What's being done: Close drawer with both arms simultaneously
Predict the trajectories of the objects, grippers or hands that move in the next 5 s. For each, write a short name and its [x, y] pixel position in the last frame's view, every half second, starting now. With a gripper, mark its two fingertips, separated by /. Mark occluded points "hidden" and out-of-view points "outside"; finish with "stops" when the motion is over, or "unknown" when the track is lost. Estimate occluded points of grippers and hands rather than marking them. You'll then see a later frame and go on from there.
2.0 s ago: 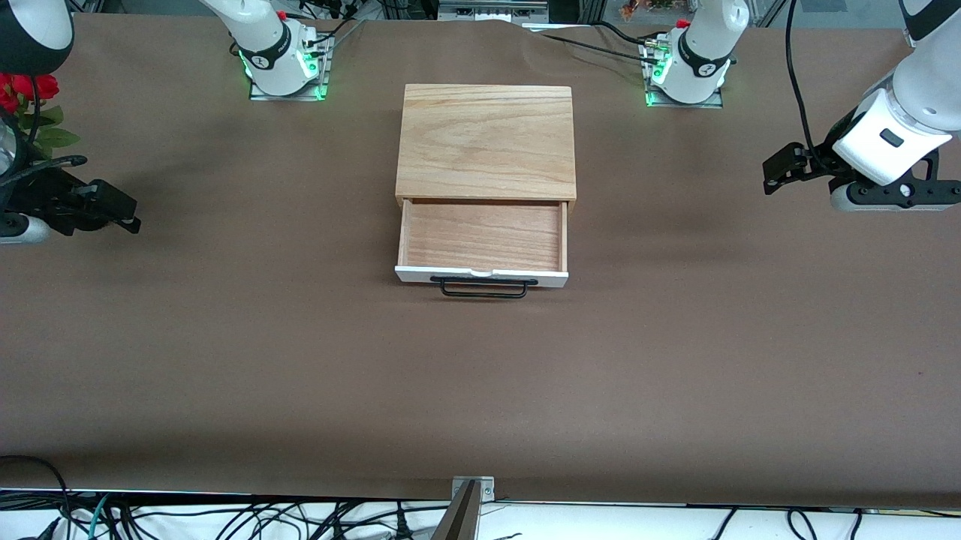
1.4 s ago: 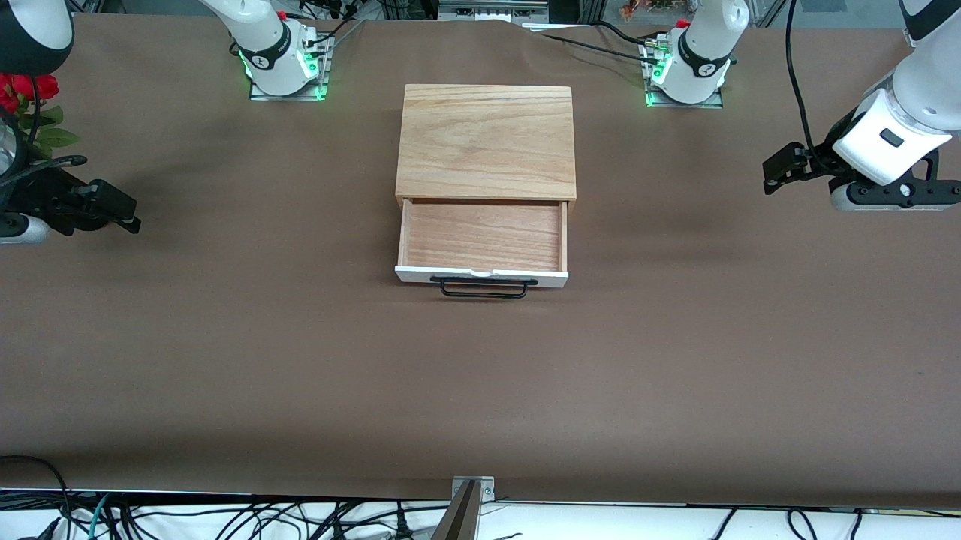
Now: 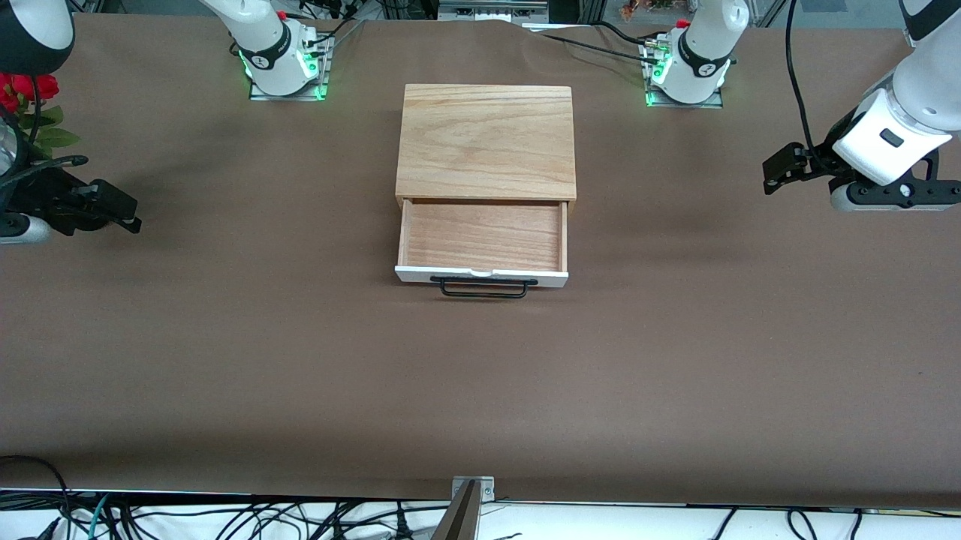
robot's left gripper: [767, 188]/[827, 188] [767, 188]/[827, 188] [766, 188]/[826, 188] [764, 188]/[824, 188] [751, 187]/[811, 189] [688, 225]/[738, 231] [607, 270]/[645, 275] [530, 287]/[566, 294] [515, 283]/[551, 291] [515, 277]/[551, 285] [517, 268]/[552, 276]
robot's right gripper: [76, 231]/[135, 229] [76, 231]/[136, 229] [77, 231]/[136, 229] [77, 231]/[136, 229] [123, 255]/[178, 250] [209, 294]/[258, 286] [298, 309]/[336, 301] [347, 310]/[383, 298] [370, 308]/[401, 296] [391, 299]/[420, 287] [400, 279]/[427, 266]

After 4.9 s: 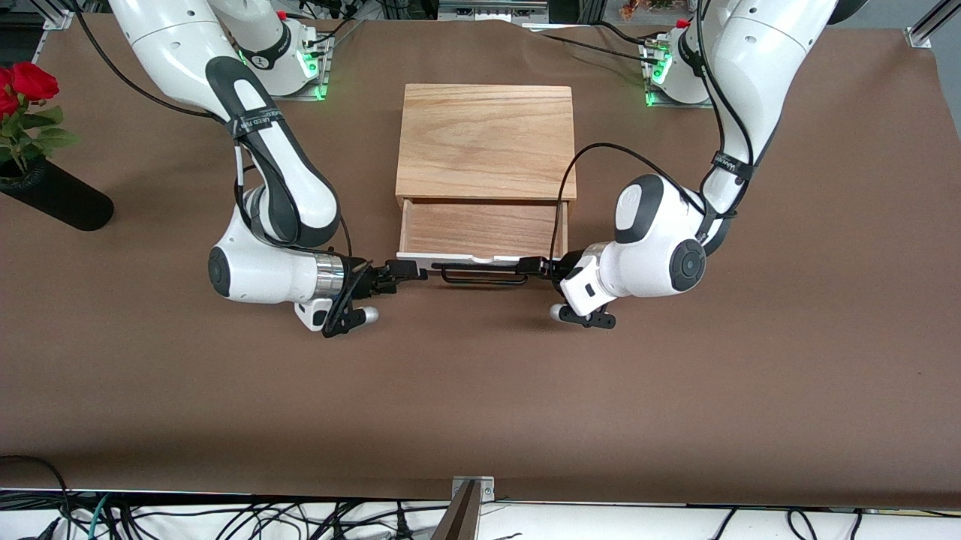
wooden drawer with white front and black handle: [483, 229] [483, 221] [483, 205] [485, 186] [485, 181] stops
robot's left gripper: [517, 269]/[552, 277] [516, 260]/[551, 269] [519, 242]/[553, 251] [523, 221]/[557, 231] [514, 216]/[549, 223] [514, 211]/[550, 217] [514, 211]/[550, 217] [519, 233]/[556, 242] [580, 279]/[627, 293] [678, 265]/[739, 274] [759, 238]/[820, 237]
robot's right gripper: [396, 288]/[425, 275] [411, 270]/[438, 255] [429, 255]/[456, 238] [433, 234]/[459, 216] [433, 227]/[458, 210] [440, 222]/[465, 205] [439, 223]/[465, 206] [432, 247]/[458, 228] [387, 286]/[416, 264] [321, 326]/[355, 303] [216, 360]/[257, 336]

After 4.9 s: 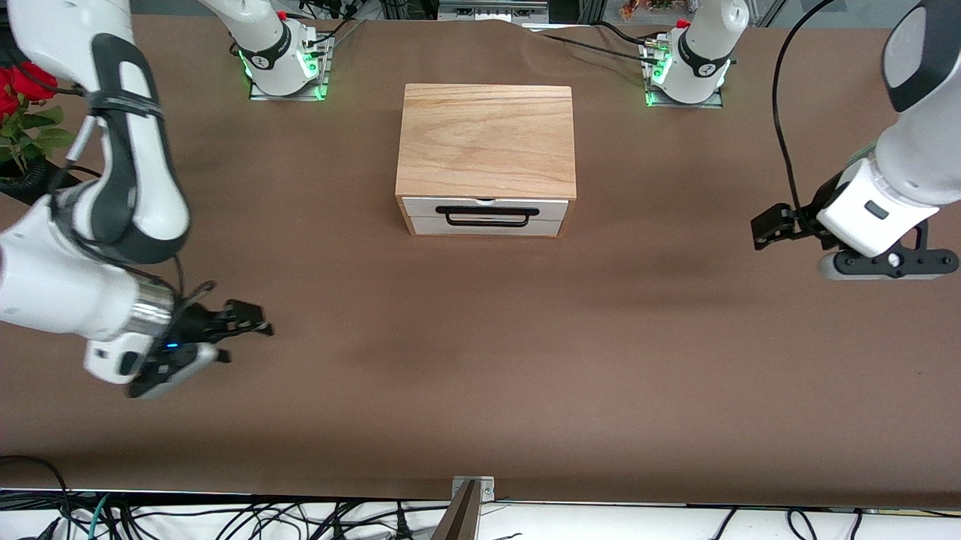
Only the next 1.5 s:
robot's left gripper: [757, 243]/[819, 242] [771, 204]/[829, 201] [761, 194]/[819, 193] [760, 194]/[819, 193]
robot's right gripper: [231, 356]/[270, 332] [119, 351]/[173, 327] [80, 264]/[136, 264] [79, 229]/[137, 232]

